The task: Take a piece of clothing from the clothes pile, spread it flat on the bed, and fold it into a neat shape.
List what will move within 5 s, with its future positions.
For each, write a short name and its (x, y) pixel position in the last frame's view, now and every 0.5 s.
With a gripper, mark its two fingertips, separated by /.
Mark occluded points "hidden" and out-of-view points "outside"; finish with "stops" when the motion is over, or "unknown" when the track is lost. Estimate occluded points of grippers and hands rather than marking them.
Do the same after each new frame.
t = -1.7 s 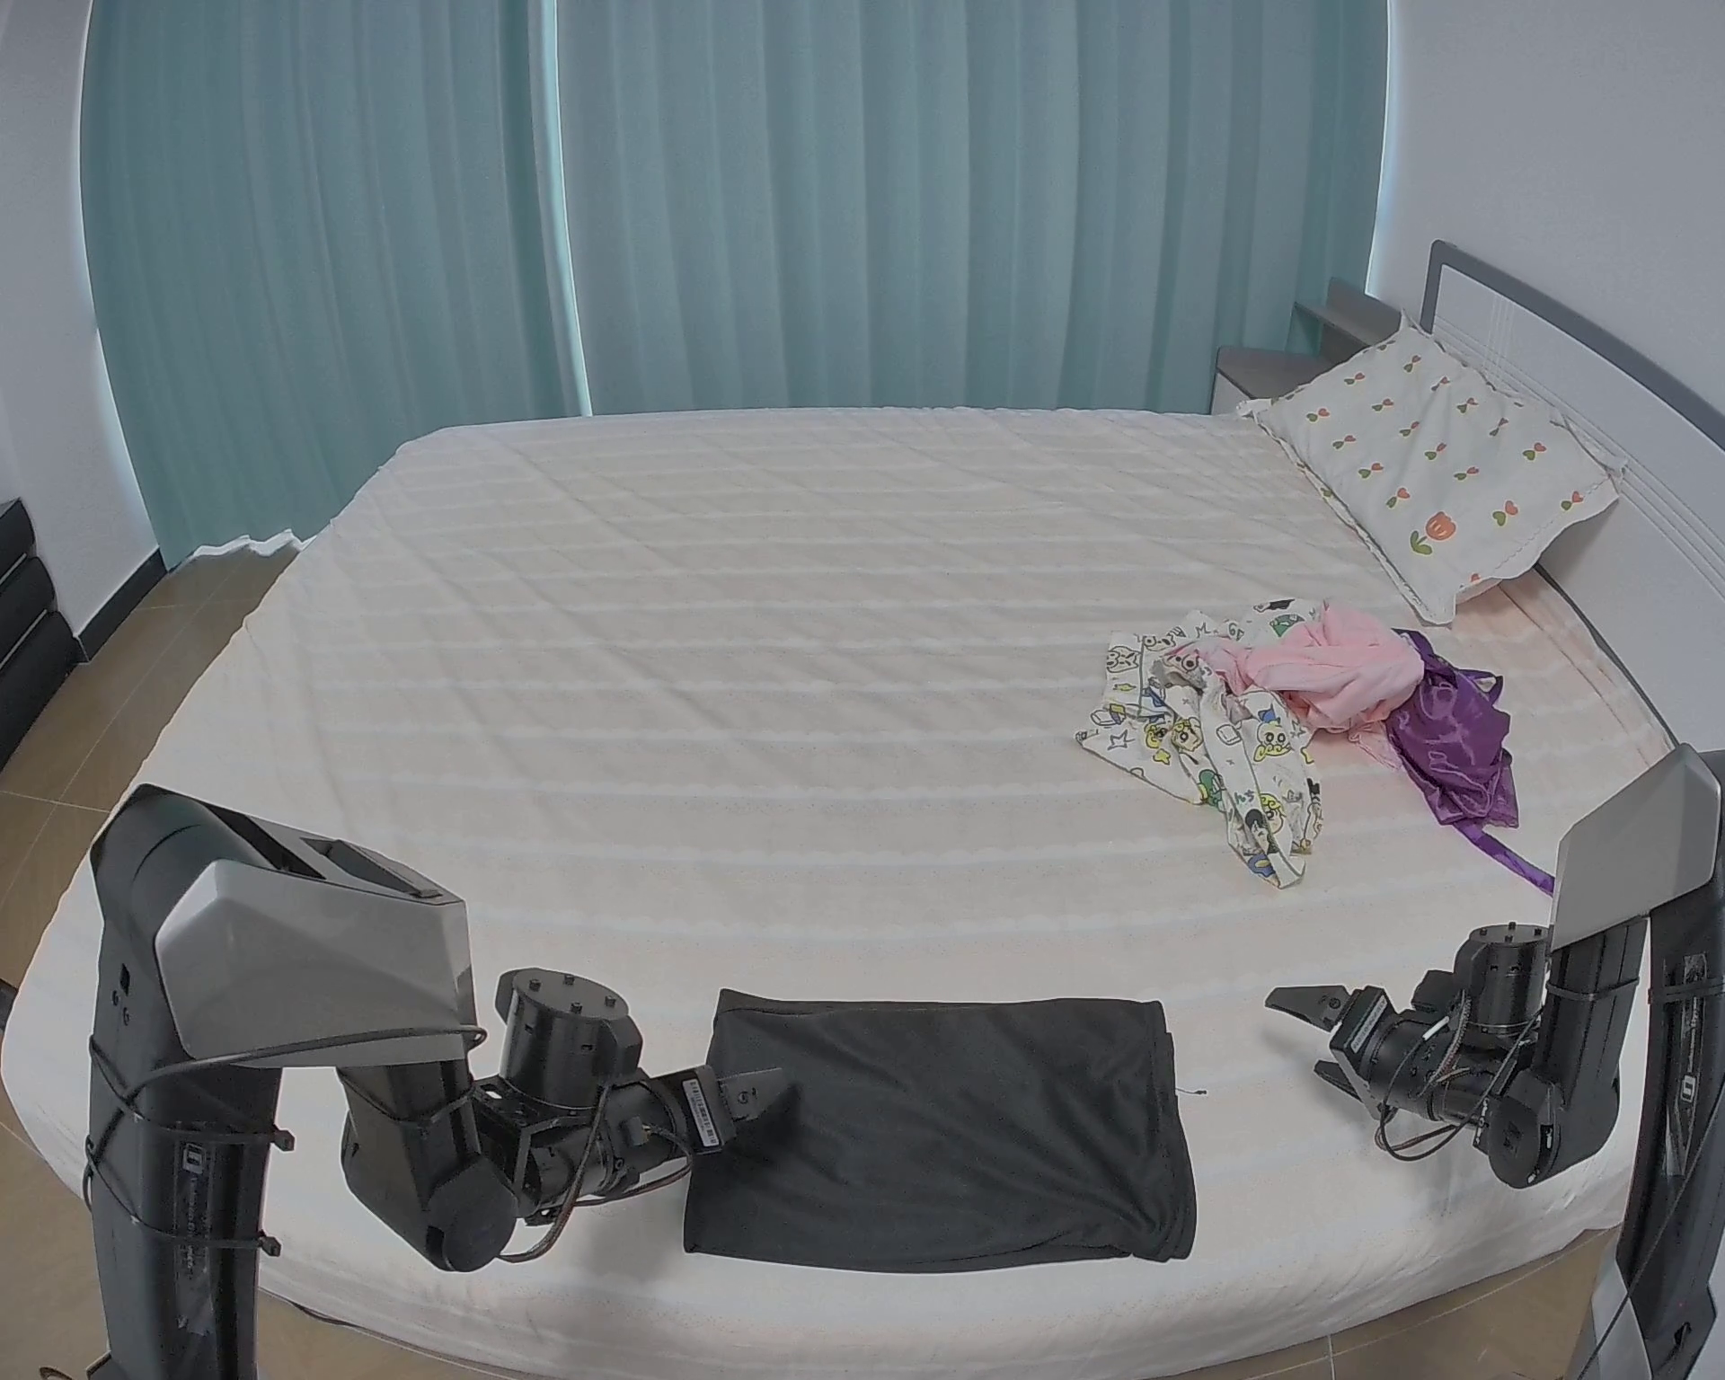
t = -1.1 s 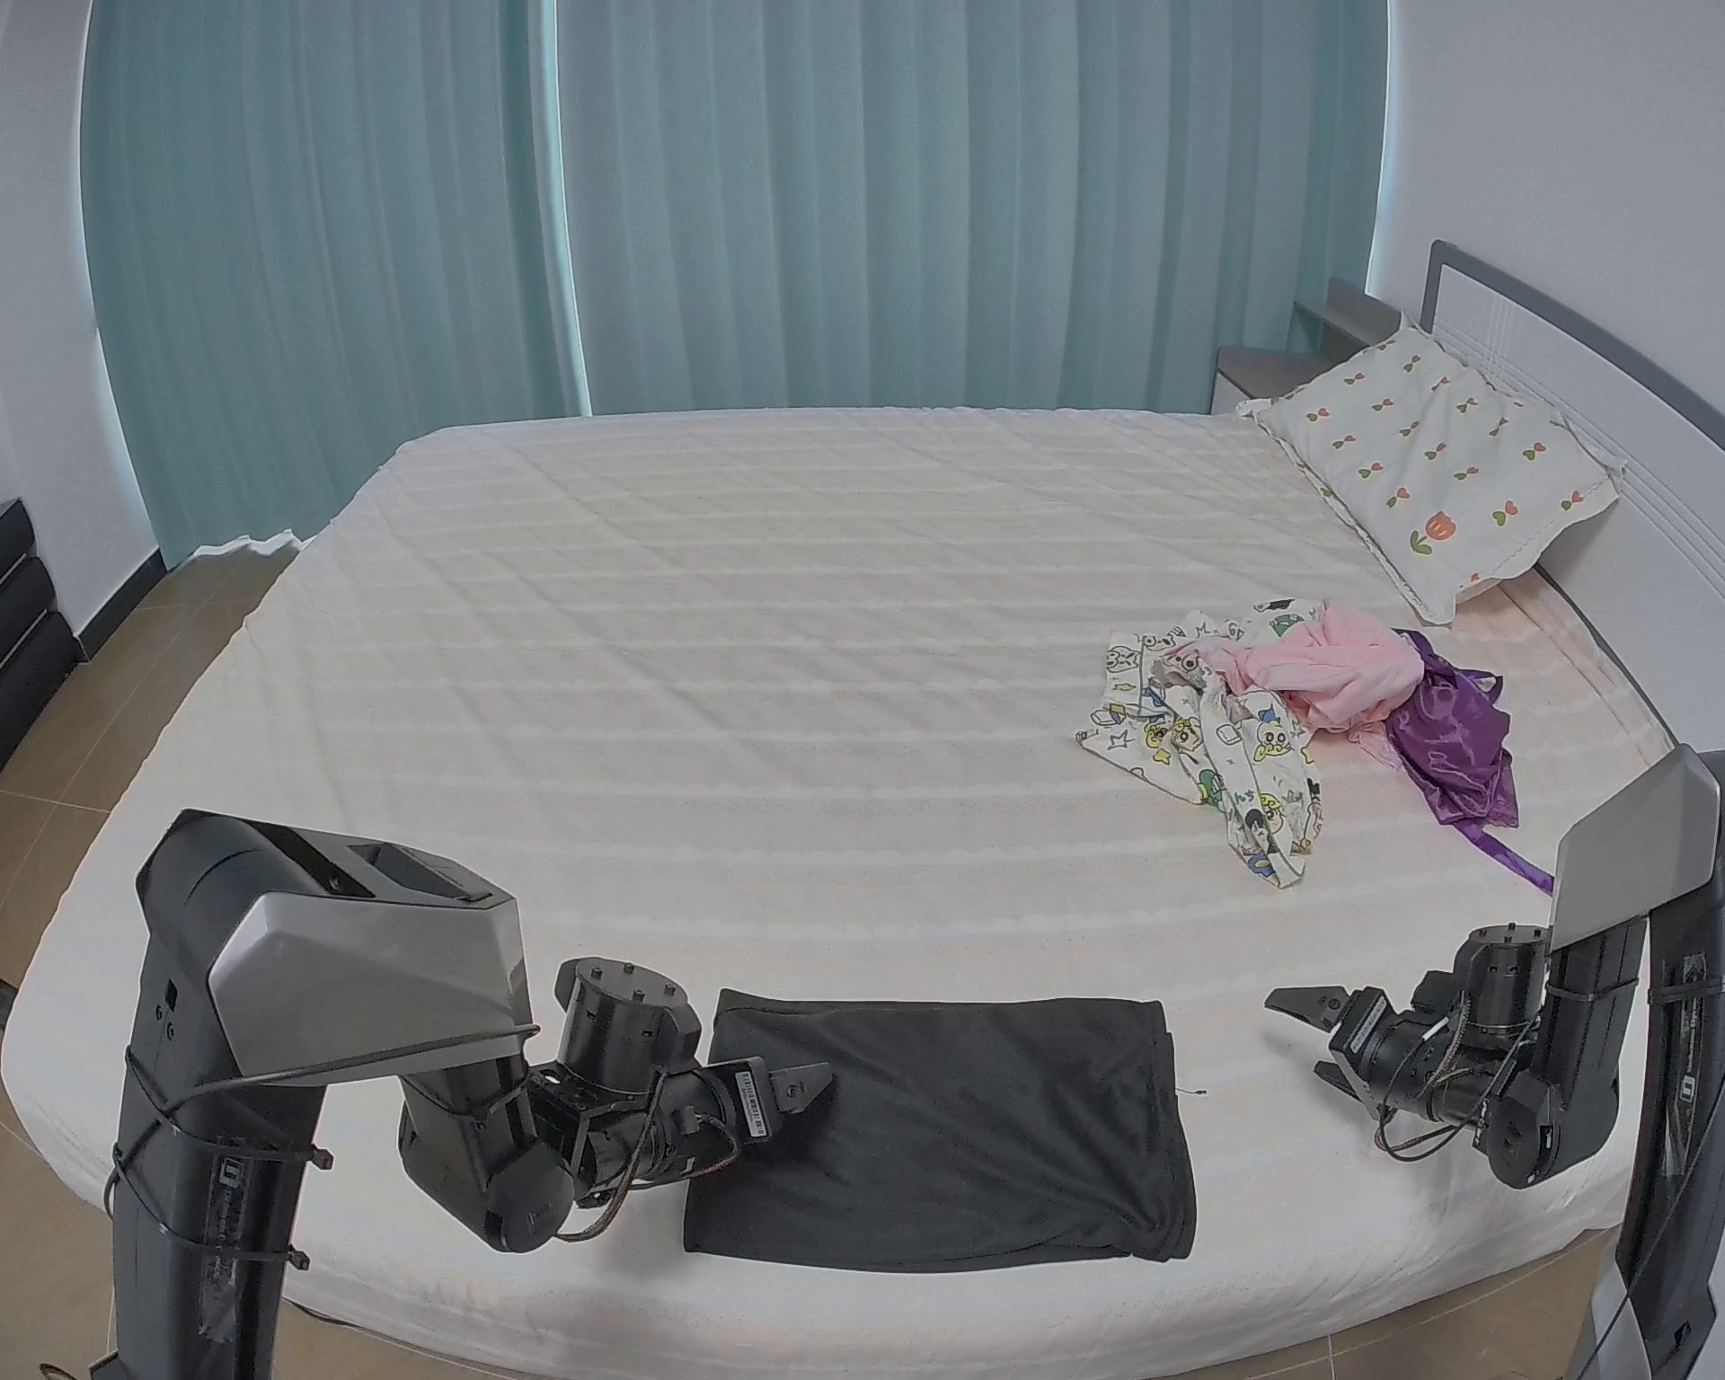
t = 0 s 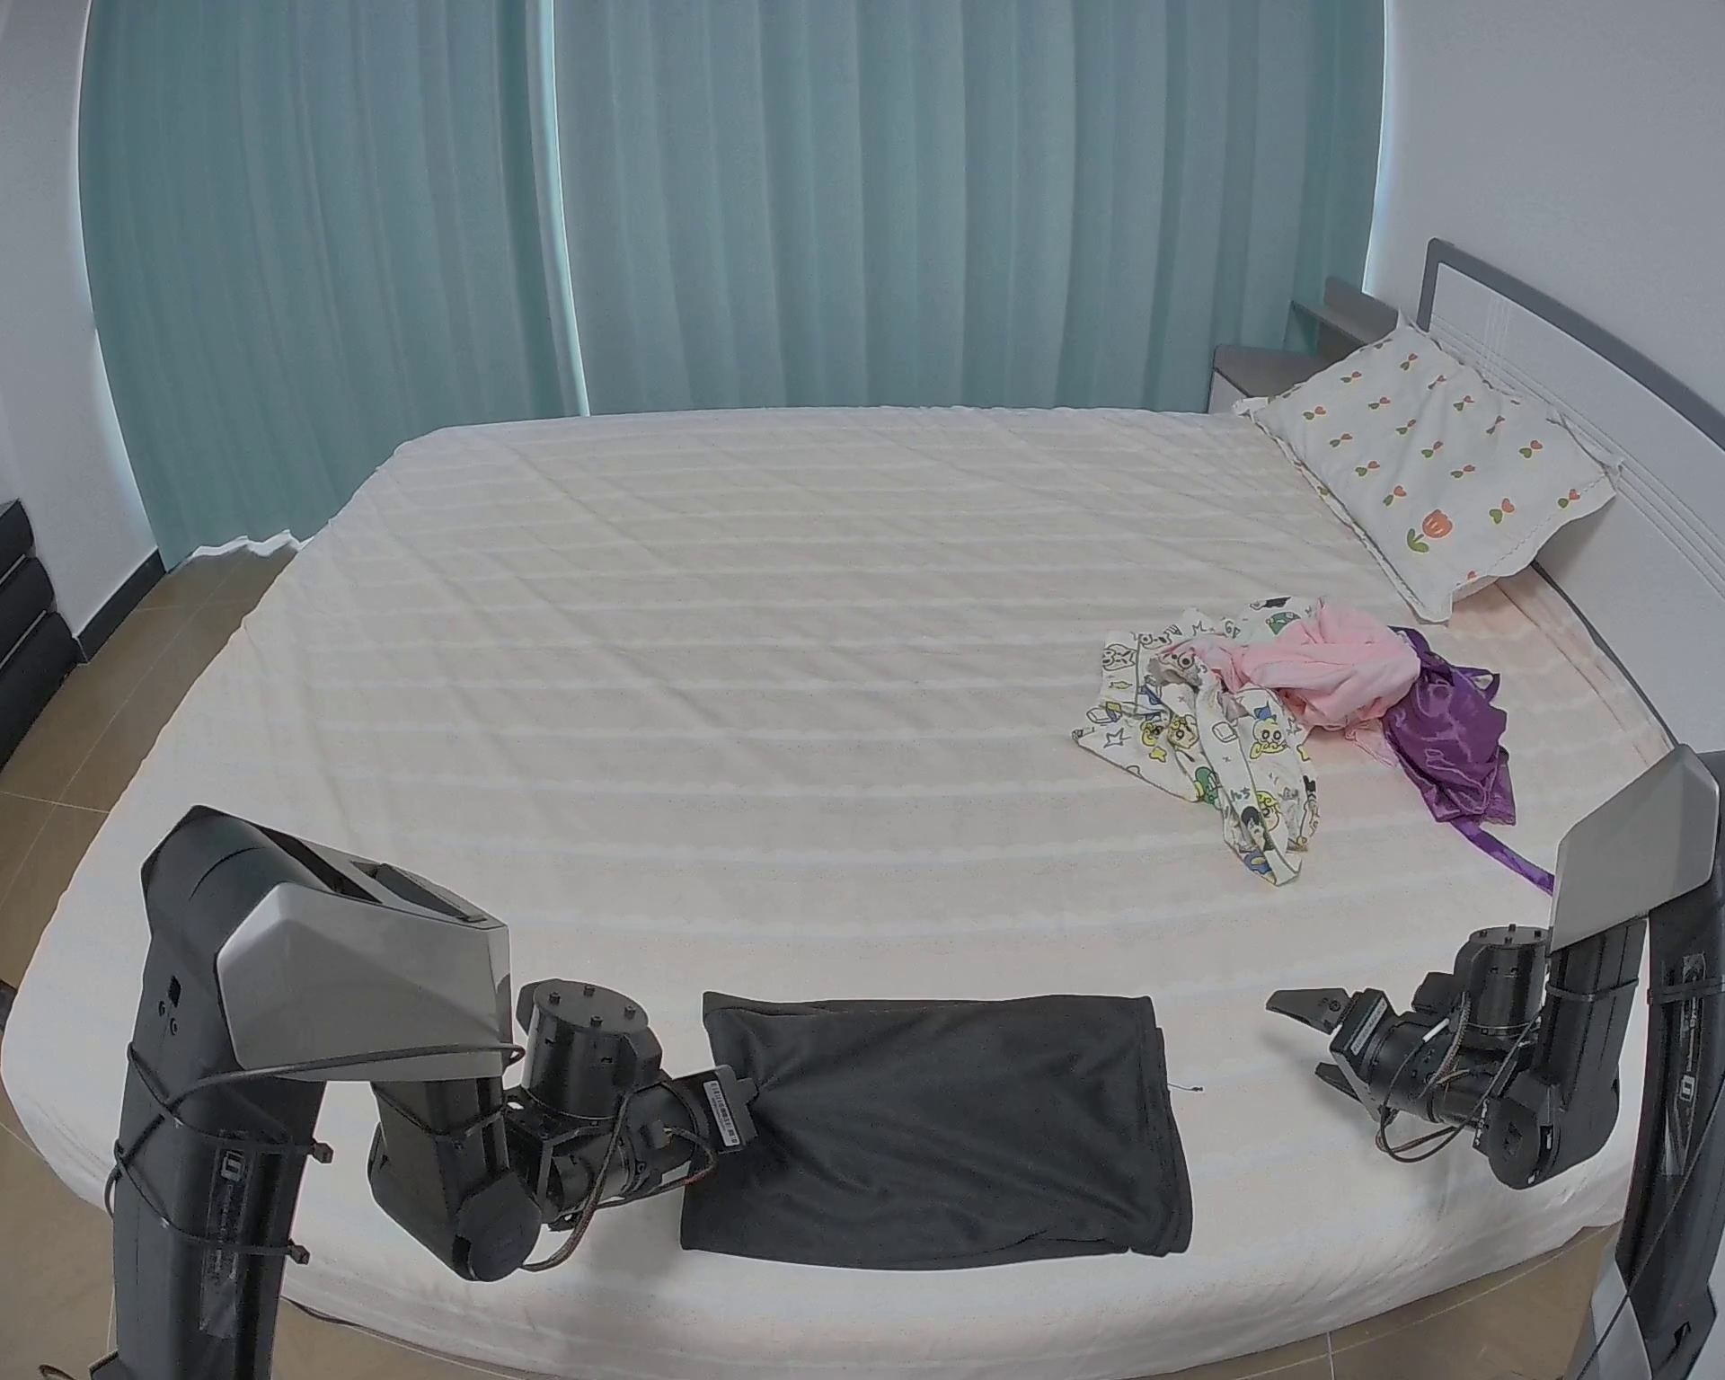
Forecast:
black folded garment: (935, 1129) (933, 1133) (933, 1136) (936, 1149) (938, 1156) (934, 1107) (933, 1092) (933, 1089) stops
robot's left gripper: (733, 1084)/(742, 1082) (710, 1090)/(719, 1087) (707, 1093)/(716, 1090) (701, 1100)/(723, 1094) (641, 1073)/(744, 1033) (618, 1137)/(705, 1075) (623, 1161)/(712, 1103) stops
robot's right gripper: (1273, 999)/(1320, 1065) (1271, 1003)/(1319, 1068) (1271, 1004)/(1318, 1069) (1270, 1003)/(1318, 1068) (1270, 1001)/(1318, 1066) (1177, 963)/(1239, 1018) (1090, 898)/(1155, 953) (1058, 911)/(1124, 964) (1095, 943)/(1098, 946) (1124, 926)/(1127, 929) (1111, 909)/(1152, 947)

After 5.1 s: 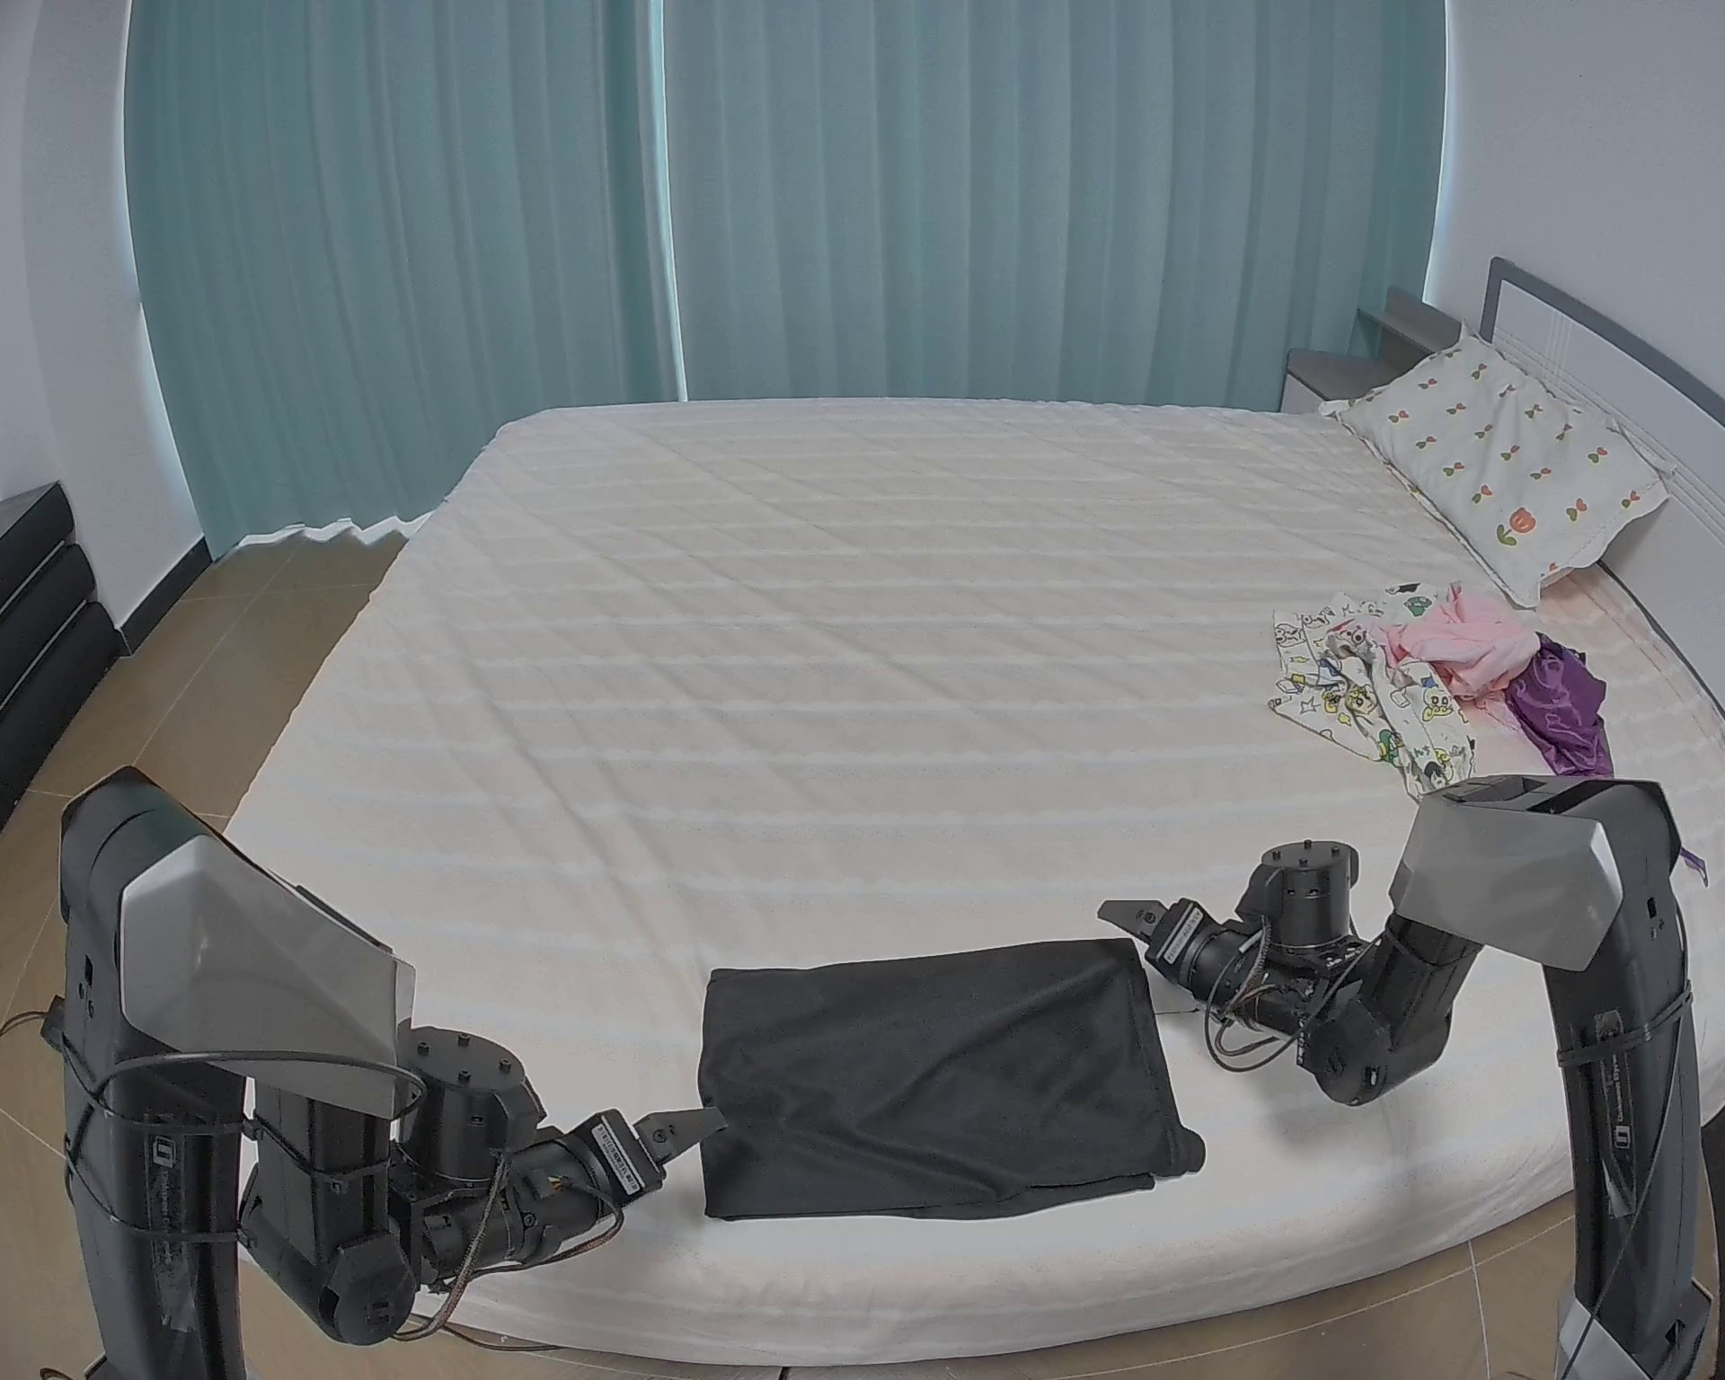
black folded garment: (943, 1084) (941, 1059) (933, 1003) stops
robot's left gripper: (626, 1173)/(715, 1117) (625, 1174)/(715, 1118) (625, 1174)/(715, 1119) (625, 1176)/(715, 1121) (626, 1174)/(716, 1119) (626, 1174)/(716, 1118) (619, 1163)/(709, 1106) (555, 1051)/(650, 995) (330, 896)/(427, 841) (146, 936)/(237, 894) (11, 1051)/(105, 1061)
robot's right gripper: (1107, 907)/(1168, 963) (1115, 1003)/(1185, 1048) (1100, 1009)/(1171, 1048) (1106, 1027)/(1163, 1055) (1161, 1063)/(1166, 1064) (1137, 1058)/(1188, 1072) (1165, 974)/(1239, 1003) (1247, 920)/(1318, 956) (1418, 845)/(1478, 879) (1550, 1010)/(1609, 990) (1595, 1168)/(1682, 1085)

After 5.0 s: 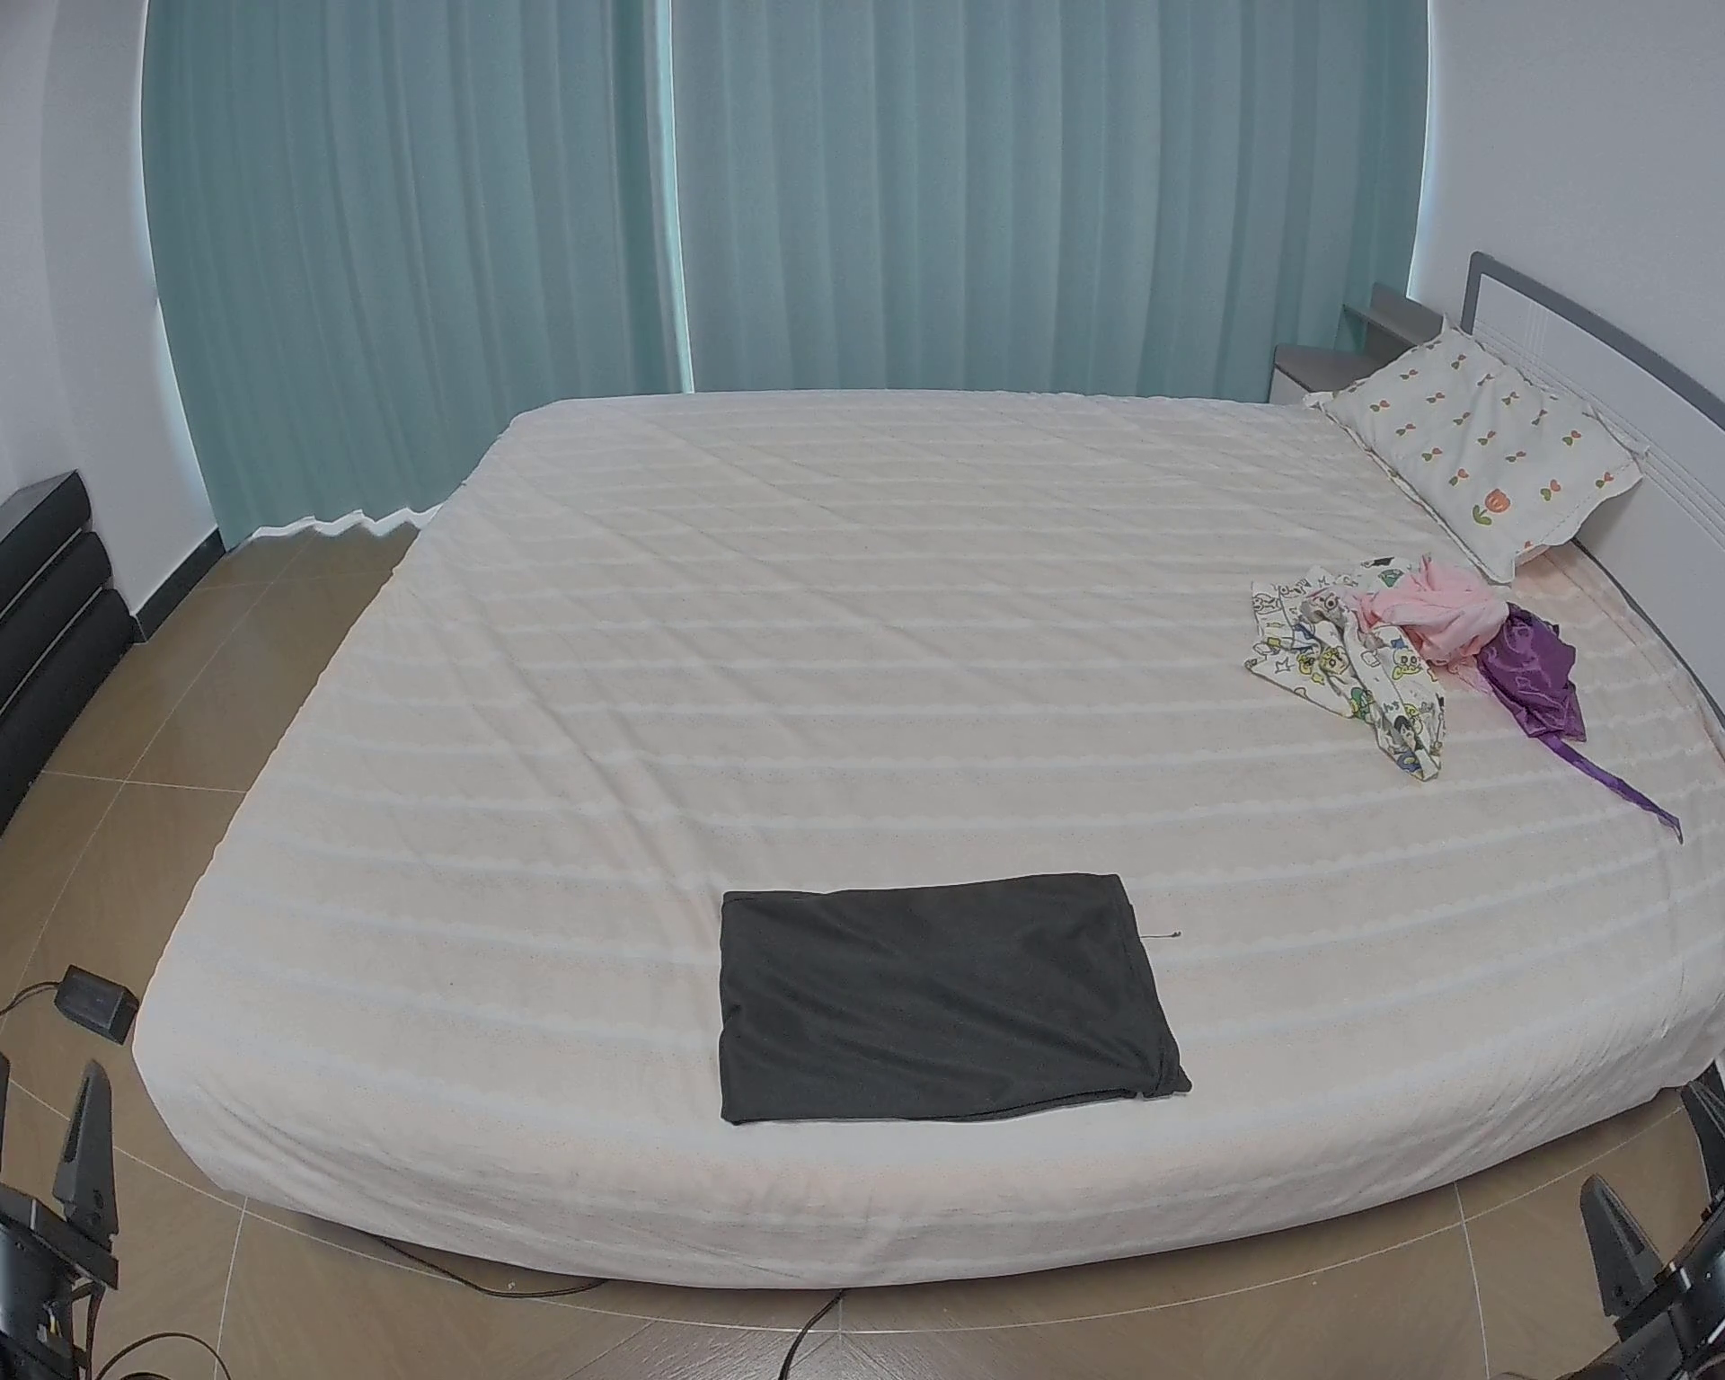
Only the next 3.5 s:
robot's left gripper: (4, 1055)/(99, 1068) outside/(24, 1055) (60, 1130)/(174, 1179) (87, 1151)/(212, 1222) stops
robot's right gripper: (1596, 1172)/(1686, 1087) (1588, 1202)/(1684, 1109) (1582, 1218)/(1668, 1122) (1601, 1186)/(1699, 1104) (1606, 1182)/(1712, 1087) (1617, 1170)/(1714, 1081) (1677, 1119)/outside (1644, 1137)/outside

